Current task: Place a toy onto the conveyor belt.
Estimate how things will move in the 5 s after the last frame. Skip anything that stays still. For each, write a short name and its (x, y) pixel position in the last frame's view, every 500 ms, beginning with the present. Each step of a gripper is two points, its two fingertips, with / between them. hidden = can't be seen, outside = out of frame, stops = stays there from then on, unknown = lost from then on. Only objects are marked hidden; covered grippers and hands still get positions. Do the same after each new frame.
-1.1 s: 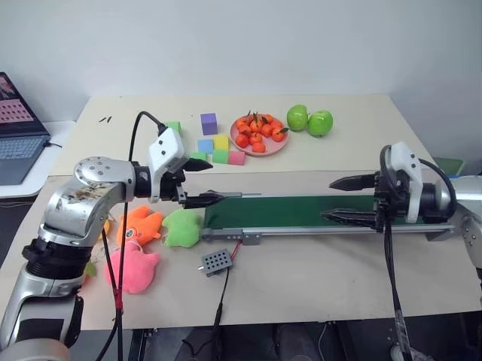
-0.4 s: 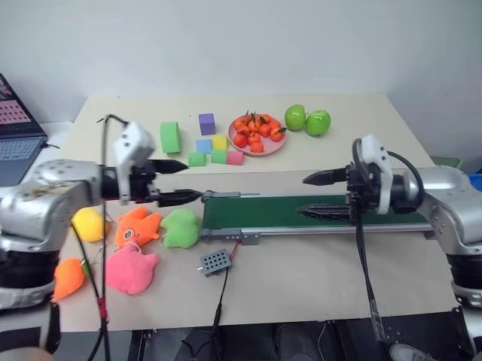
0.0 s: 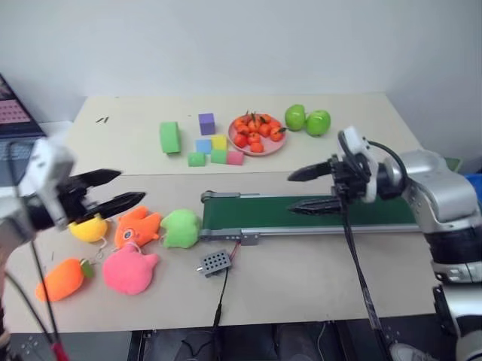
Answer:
left gripper: (122, 172)/(146, 194) (16, 229)/(50, 226) (0, 286)/(8, 296) (13, 299)/(16, 323) (6, 305)/(27, 327) (29, 281)/(46, 305) (53, 264)/(66, 292) (64, 275)/(69, 289) outside outside outside
right gripper: (287, 179)/(287, 208) (260, 185)/(265, 217) (256, 182)/(263, 213) (268, 179)/(272, 210) (273, 177)/(277, 208) (277, 177)/(281, 208) (281, 177)/(283, 208) (282, 177)/(284, 208) (278, 179)/(280, 209) (287, 178)/(286, 208) (296, 178)/(292, 207)

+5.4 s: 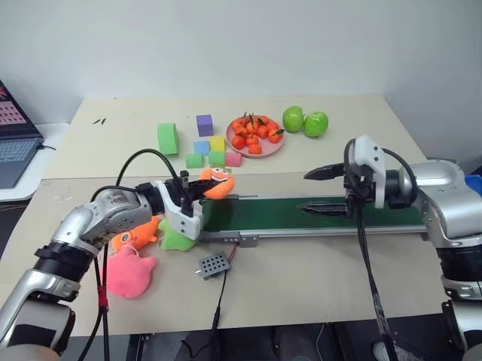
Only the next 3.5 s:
orange carrot plush toy: (216, 183) (225, 202) (235, 203) (279, 208) (321, 205) (365, 203) (405, 203) (444, 202)
left gripper: (221, 181)/(215, 191) (229, 202)/(221, 211) (233, 201)/(223, 223) (212, 151)/(215, 189) (196, 150)/(207, 183) (191, 145)/(206, 171) (208, 135)/(223, 163) (221, 131)/(235, 159)
right gripper: (304, 178)/(297, 206) (307, 180)/(300, 210) (305, 181)/(297, 210) (310, 177)/(302, 206) (314, 170)/(308, 200) (316, 162)/(311, 194) (322, 160)/(315, 191) (326, 162)/(319, 193)

